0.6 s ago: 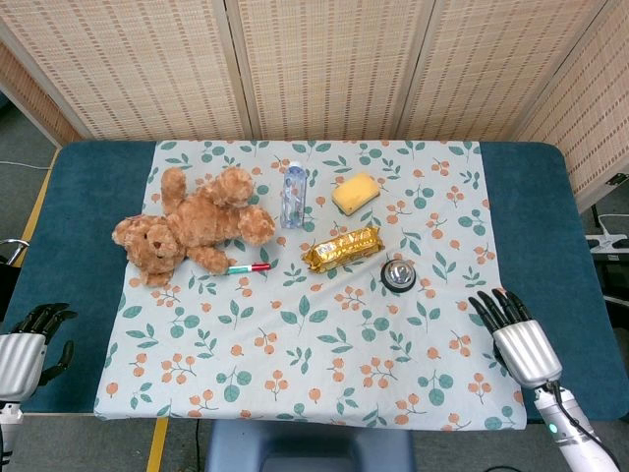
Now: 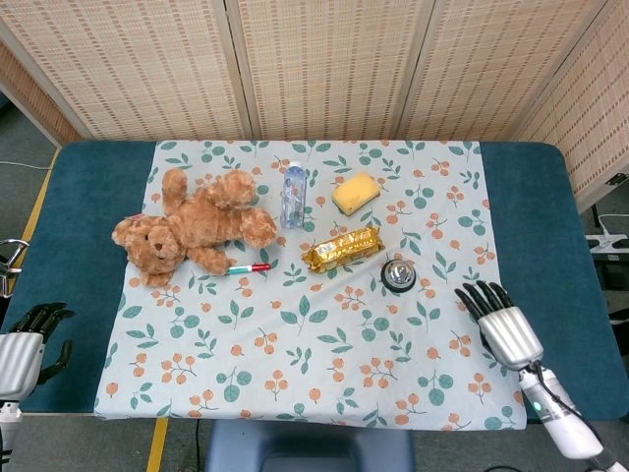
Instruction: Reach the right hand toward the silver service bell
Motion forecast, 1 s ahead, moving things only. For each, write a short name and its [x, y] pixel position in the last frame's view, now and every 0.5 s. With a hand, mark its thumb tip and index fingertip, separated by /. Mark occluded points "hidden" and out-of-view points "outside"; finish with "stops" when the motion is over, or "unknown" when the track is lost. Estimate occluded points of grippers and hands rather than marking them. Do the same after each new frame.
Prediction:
right robot hand: [482, 330]/[456, 290] [429, 298]/[403, 265] [416, 290]/[392, 260]

